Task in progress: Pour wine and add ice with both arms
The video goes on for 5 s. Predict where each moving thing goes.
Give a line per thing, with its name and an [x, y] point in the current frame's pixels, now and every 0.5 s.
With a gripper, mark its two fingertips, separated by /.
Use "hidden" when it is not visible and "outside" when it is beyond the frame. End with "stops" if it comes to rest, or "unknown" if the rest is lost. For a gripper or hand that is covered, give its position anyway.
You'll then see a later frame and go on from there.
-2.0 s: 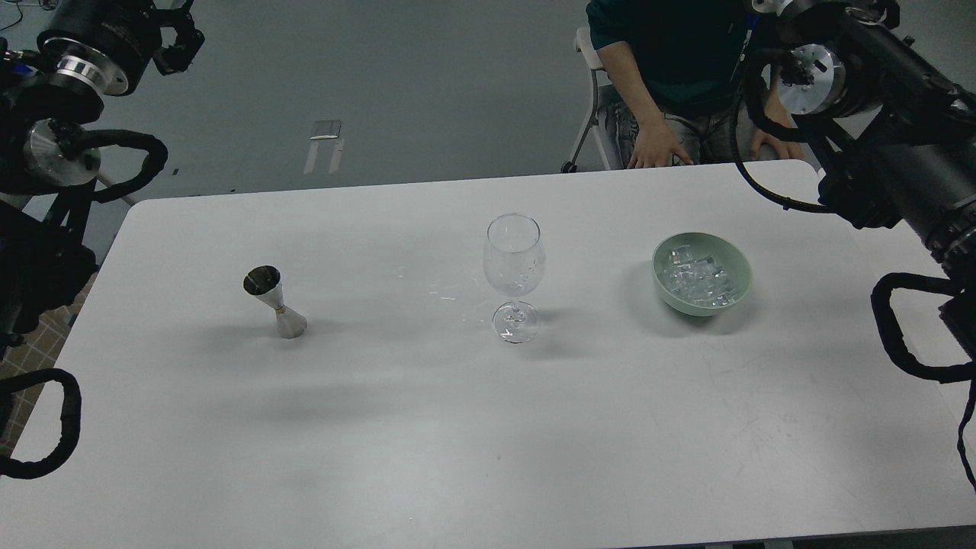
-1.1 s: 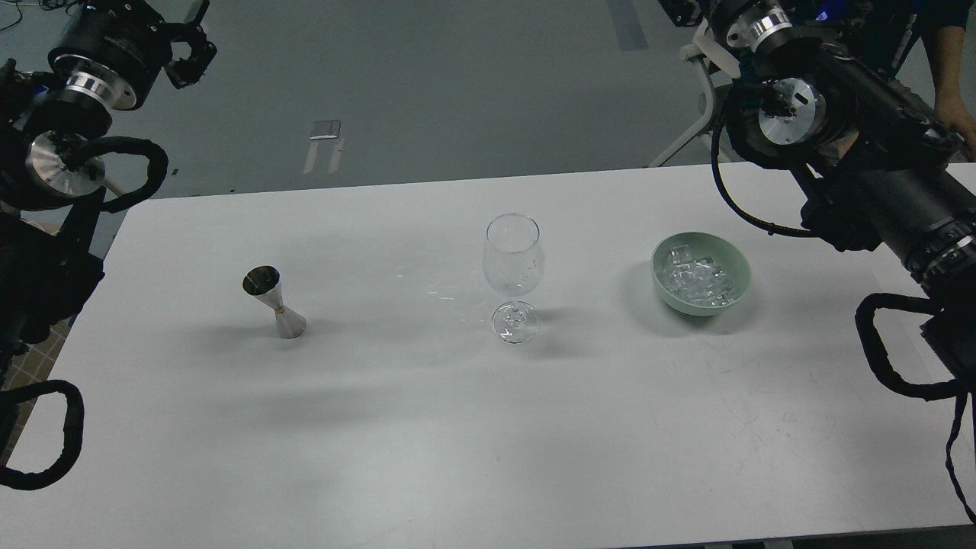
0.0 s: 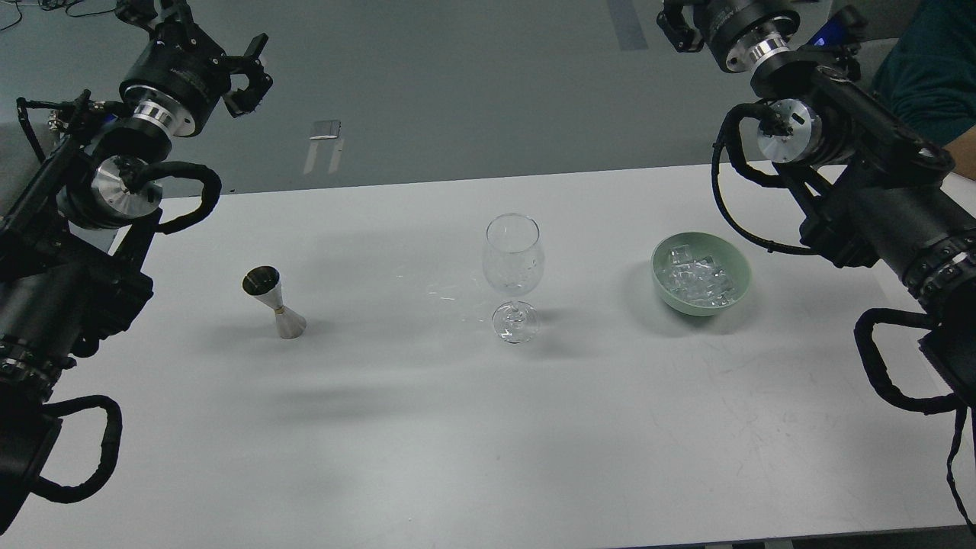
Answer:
steel jigger: [274, 302] [274, 302] [274, 302] [274, 302] [274, 302] [274, 302] [274, 302] [274, 302] [271, 300] [271, 285] [267, 250]
robot's left gripper: outside/[256, 32] outside/[253, 39] [86, 16]/[176, 77] [36, 250]/[129, 279] [153, 325]/[228, 346] [201, 322]/[268, 336] [237, 307]/[300, 321] [250, 287]/[308, 299] [263, 279]/[295, 285] [272, 277]/[281, 279] [271, 267]/[273, 267]
robot's right gripper: outside outside outside outside outside outside/[652, 2] outside/[652, 6] outside/[650, 14] stops

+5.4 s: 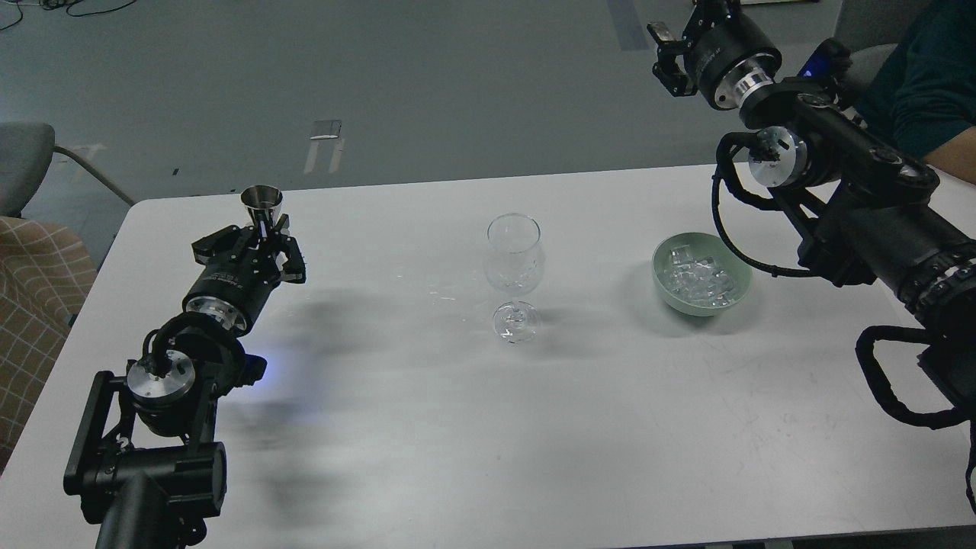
steel jigger: [264, 223] [290, 193] [328, 186] [362, 219] [383, 223] [405, 216] [420, 206] [439, 198] [453, 203] stops
robot's left gripper: [273, 211]/[276, 211] [301, 170]/[305, 171] [338, 182]/[341, 183] [376, 221]/[378, 223] [387, 212]/[390, 215] [414, 207]/[417, 210] [429, 199]/[433, 203] [449, 187]/[452, 191] [459, 195]/[462, 198] [455, 194]/[458, 198] [456, 186]/[459, 191]
robot's right gripper: outside/[658, 25] outside/[707, 64] [747, 4]/[704, 69] [743, 11]/[700, 75] [740, 19]/[698, 82] stops

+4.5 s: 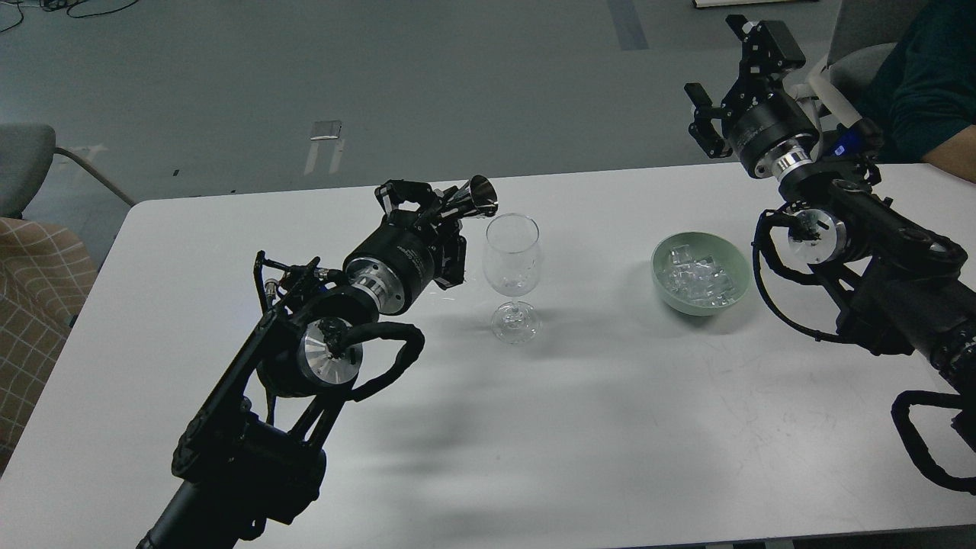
steel jigger: [453, 206] [454, 200] [453, 197] [456, 197] [454, 193] [452, 190] [448, 170] [315, 135] [260, 234] [255, 293] [257, 305]
robot's left gripper: [456, 194]/[459, 198] [455, 185]/[458, 190] [453, 180]/[455, 185] [458, 180]/[459, 184] [468, 181]/[469, 187] [459, 167]/[459, 172] [462, 138]/[460, 142] [301, 127]/[310, 133] [248, 240]/[260, 243] [249, 279]/[279, 286] [246, 278]/[282, 285]

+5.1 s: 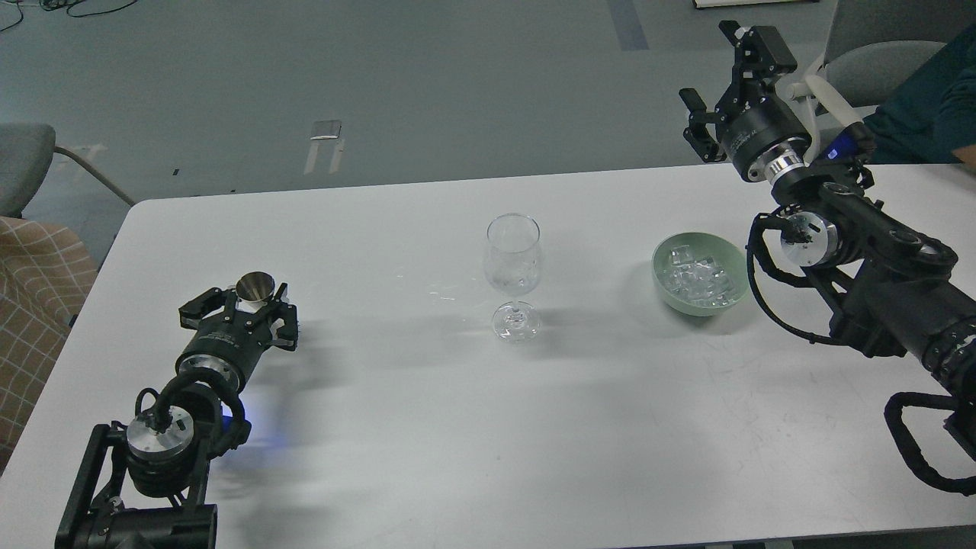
robot's left gripper: [243, 278]/[285, 288] [232, 282]/[296, 296] [204, 300]/[270, 312] [173, 343]/[244, 357] outside/[75, 335] outside outside outside outside stops
robot's right gripper: [726, 28]/[688, 90] [726, 26]/[687, 89] [725, 30]/[686, 92] [729, 24]/[689, 87] [742, 64]/[733, 119] [734, 162]/[772, 169] [723, 249]/[768, 241] [702, 248]/[749, 241] [687, 259]/[734, 248] [663, 273]/[703, 263] [677, 274]/[719, 261]

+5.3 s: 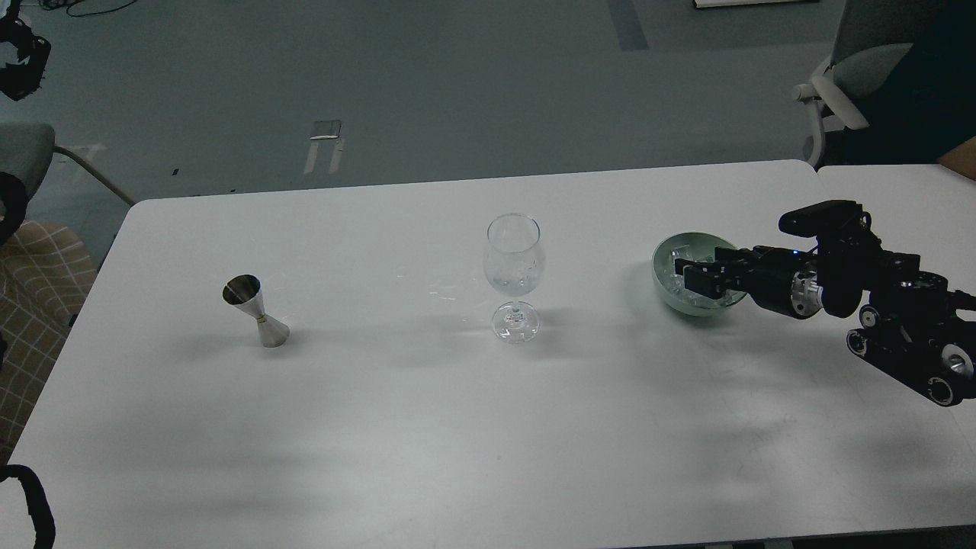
clear ice cube: [691, 276] [688, 278] [685, 280] [694, 270] [722, 235] [641, 212] [548, 195] [503, 198] [509, 204] [517, 209] [513, 223]
robot's right gripper: [680, 270]/[715, 260] [679, 270]/[710, 260] [681, 284]/[711, 272] [689, 277]/[698, 273] [723, 236]/[731, 233] [681, 163]/[688, 159] [541, 161]/[547, 154] [502, 205]/[508, 197] [510, 203]/[517, 193] [514, 208]/[521, 199] [518, 228]/[526, 218]

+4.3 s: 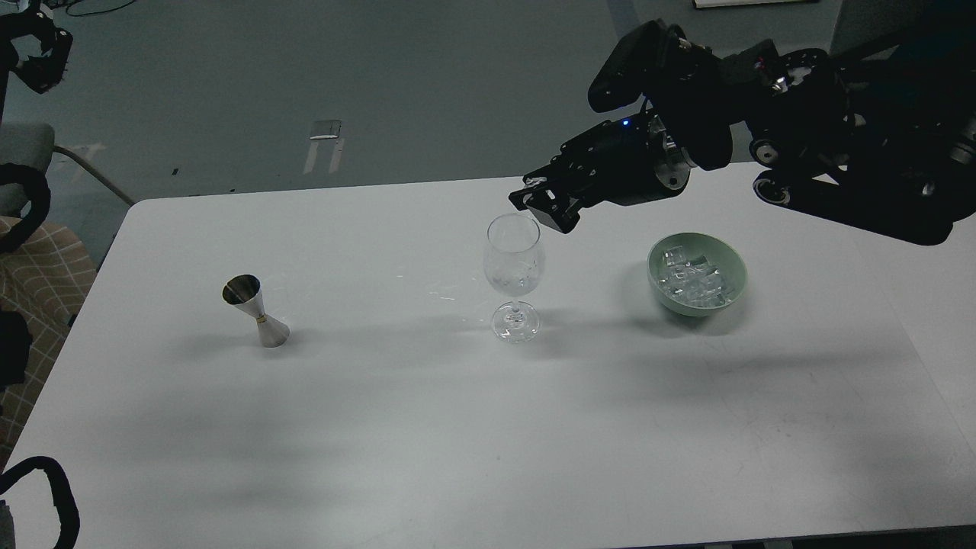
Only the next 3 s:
clear ice cube: [518, 203] [515, 217] [510, 231] [502, 239] [512, 276] stops
robot's left gripper: outside outside outside outside outside outside outside/[219, 56]
robot's right gripper: [523, 204]/[529, 194] [512, 221]/[520, 211] [515, 232]/[524, 219] [500, 235]/[516, 213] [482, 181]/[525, 137] outside outside

